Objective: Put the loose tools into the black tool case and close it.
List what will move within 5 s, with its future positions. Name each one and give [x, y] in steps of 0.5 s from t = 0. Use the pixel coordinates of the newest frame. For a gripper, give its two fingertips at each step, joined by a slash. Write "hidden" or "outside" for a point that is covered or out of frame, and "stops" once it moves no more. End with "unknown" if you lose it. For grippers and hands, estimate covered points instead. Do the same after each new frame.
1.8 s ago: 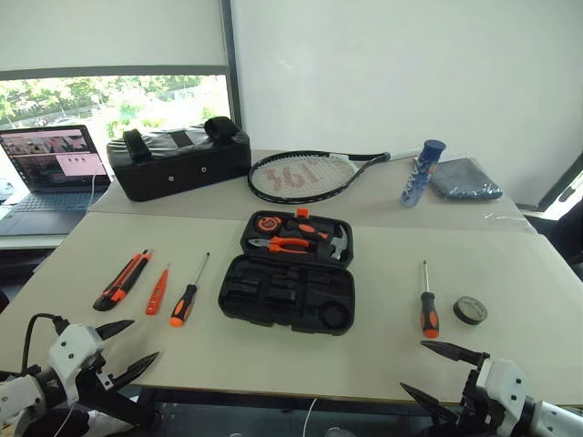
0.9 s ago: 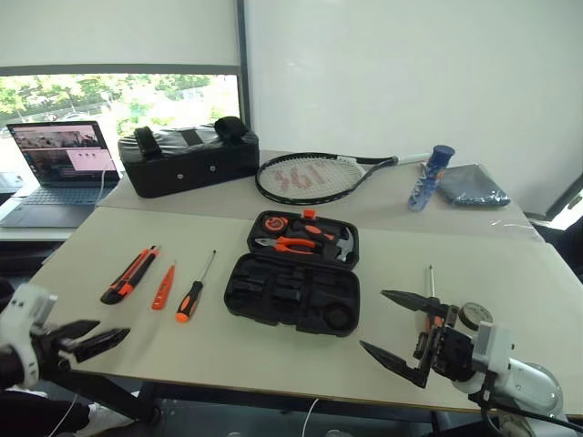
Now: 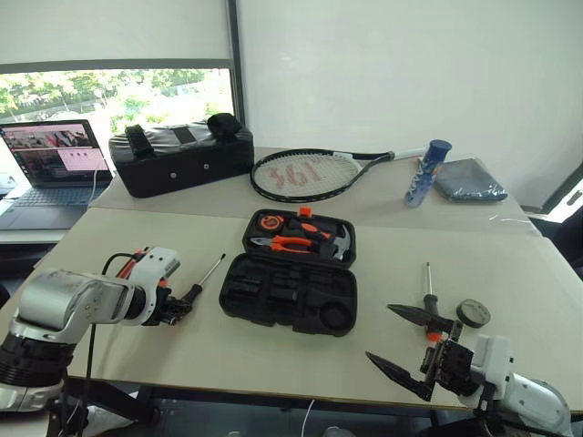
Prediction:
black and orange screwdriver: [194, 291] [237, 215] [264, 247] [283, 265] stops
orange and black utility knife: [125, 277] [127, 276] hidden hidden [133, 272] stops
left gripper: [185, 304]/[192, 309] [221, 229]/[230, 240] [249, 249]/[249, 259] [267, 261]/[263, 270] [277, 260]/[273, 268] [282, 235]/[279, 247] [288, 251]/[285, 259] [292, 261]/[289, 267] [284, 264]/[281, 270] [229, 284]/[227, 315] [219, 290]/[218, 332]
right gripper: [386, 306]/[365, 351] [400, 310]/[376, 355] [402, 305]/[374, 348] [403, 302]/[371, 343] [402, 303]/[369, 343] [402, 304]/[369, 344] [402, 302]/[369, 342] [402, 301]/[369, 341] [414, 300]/[379, 337] [467, 341]/[426, 362] [459, 332]/[434, 340]

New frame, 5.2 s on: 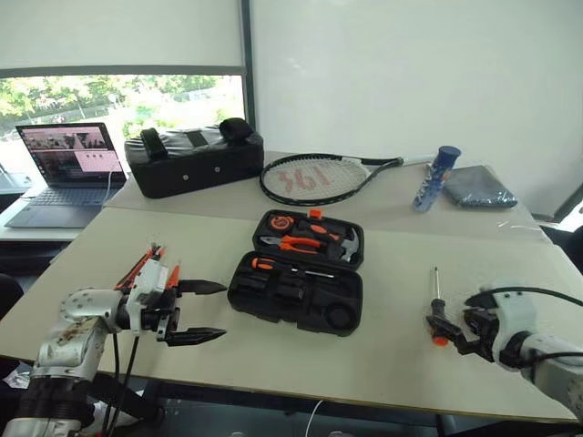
black and orange screwdriver: [286, 268] [283, 267] [276, 266] stops
black and orange screwdriver: [439, 312] [430, 308] [371, 243] [312, 274] [312, 278] [312, 282] stops
orange voltage tester pen: [169, 286] [168, 287] [158, 290] [162, 286] [159, 288] [158, 288] [158, 289] [156, 290] [157, 290] [156, 290] [160, 288]
orange and black utility knife: [137, 273] [133, 274] [123, 279] [127, 275] [123, 277] [122, 278] [122, 278] [118, 280] [121, 278] [121, 279] [126, 277]
left gripper: [228, 289]/[227, 331] [230, 288]/[231, 330] [215, 291]/[223, 330] [211, 297]/[222, 335] [211, 299]/[222, 337] [209, 295]/[220, 334] [209, 296]/[221, 335] [209, 299]/[221, 338] [150, 317]/[174, 347] [53, 369]/[97, 364] [109, 323]/[133, 322]
right gripper: [439, 315]/[426, 318] [441, 319]/[430, 324] [390, 249]/[379, 261] [333, 272]/[328, 281] [329, 274]/[325, 283] [314, 267]/[315, 278] [307, 269]/[308, 275] [305, 272]/[306, 278] [323, 256]/[322, 269] [371, 297]/[361, 341] [365, 291]/[354, 337]

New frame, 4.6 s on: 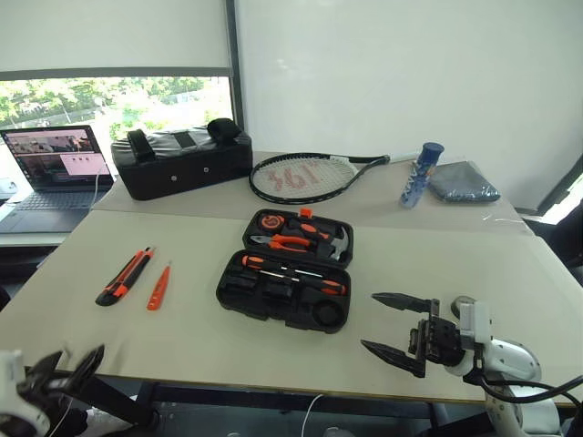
orange voltage tester pen: [159, 288] [160, 288] [173, 283] [237, 260] [278, 275] [278, 277] [275, 279] [269, 278] [264, 277] [266, 278] [271, 281]
left gripper: [63, 351]/[104, 344] [121, 316]/[141, 316] [176, 284]/[179, 291] [224, 263]/[221, 274] [265, 272]/[261, 280] [262, 272]/[259, 280] [261, 274]/[257, 281] [256, 274]/[252, 281] [252, 273]/[249, 280] [254, 274]/[251, 281] [265, 273]/[256, 286]
right gripper: [371, 295]/[361, 341] [363, 290]/[352, 336] [359, 287]/[347, 334] [370, 290]/[355, 336] [370, 291]/[352, 339] [363, 290]/[343, 337] [362, 282]/[340, 328] [361, 280]/[340, 327] [360, 285]/[341, 330] stops

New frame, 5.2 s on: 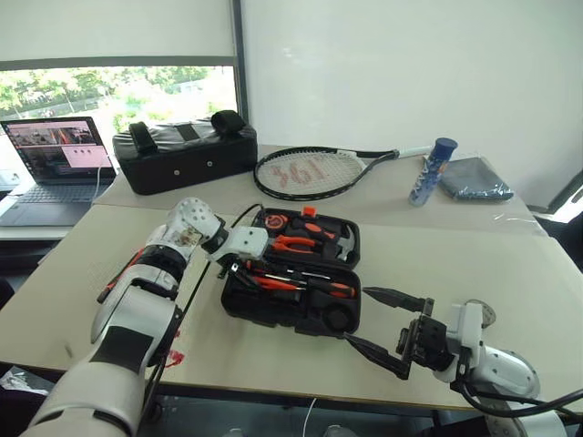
left gripper: [274, 272]/[261, 290] [272, 281]/[264, 290] [273, 284]/[269, 289] [277, 281]/[274, 285] [276, 279]/[273, 283] [270, 279]/[266, 284] [268, 280]/[264, 284] [280, 280]/[275, 285] [292, 282]/[287, 287] [292, 282]/[288, 287] [275, 283]/[270, 287]

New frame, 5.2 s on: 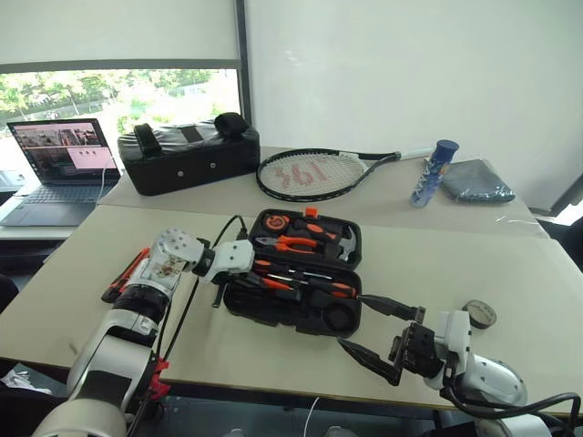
orange and black utility knife: [130, 273] [130, 273] [129, 274] [128, 275] [128, 275] [133, 272] [130, 274] [127, 276] [146, 279] [200, 282] [255, 285]
left gripper: [267, 285]/[262, 290] [270, 283]/[265, 288] [272, 279]/[268, 283] [271, 276]/[267, 280] [272, 281]/[268, 287] [223, 270]/[228, 285] [162, 276]/[180, 288] [101, 281]/[132, 292] [113, 276]/[138, 292] [181, 275]/[191, 295] [250, 274]/[244, 298]
right gripper: [356, 297]/[336, 339] [356, 297]/[336, 339] [355, 298]/[335, 340] [354, 300]/[335, 341] [353, 298]/[335, 340] [359, 295]/[339, 335] [357, 293]/[338, 334] [355, 290]/[337, 334] [360, 293]/[342, 335] [371, 302]/[352, 345] [383, 312]/[363, 354]

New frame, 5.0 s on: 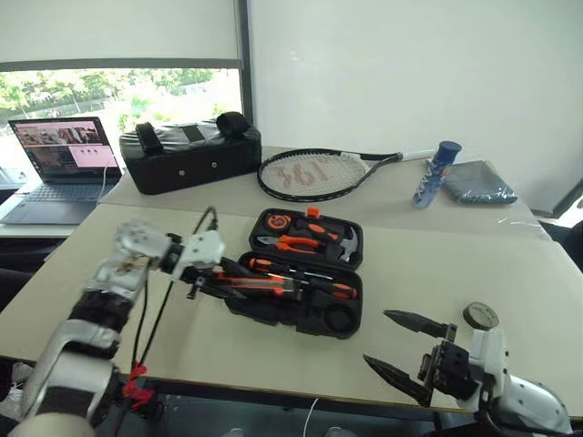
orange and black utility knife: [255, 285] [271, 300] [278, 301] [279, 303] [278, 308] stops
left gripper: [250, 274]/[244, 298] [270, 287]/[265, 310] [276, 289]/[271, 311] [280, 283]/[275, 310] [287, 270]/[279, 298] [274, 293]/[270, 298] [276, 297]/[272, 301] [267, 294]/[265, 306] [240, 274]/[242, 303] [230, 283]/[232, 323] [243, 280]/[247, 320]
right gripper: [383, 312]/[363, 354] [388, 319]/[365, 361] [384, 314]/[361, 357] [379, 314]/[357, 356] [377, 313]/[354, 353] [376, 313]/[353, 353] [375, 312]/[353, 352] [412, 324]/[384, 360] [501, 354]/[462, 381] [502, 320]/[469, 347] [482, 304]/[459, 329]

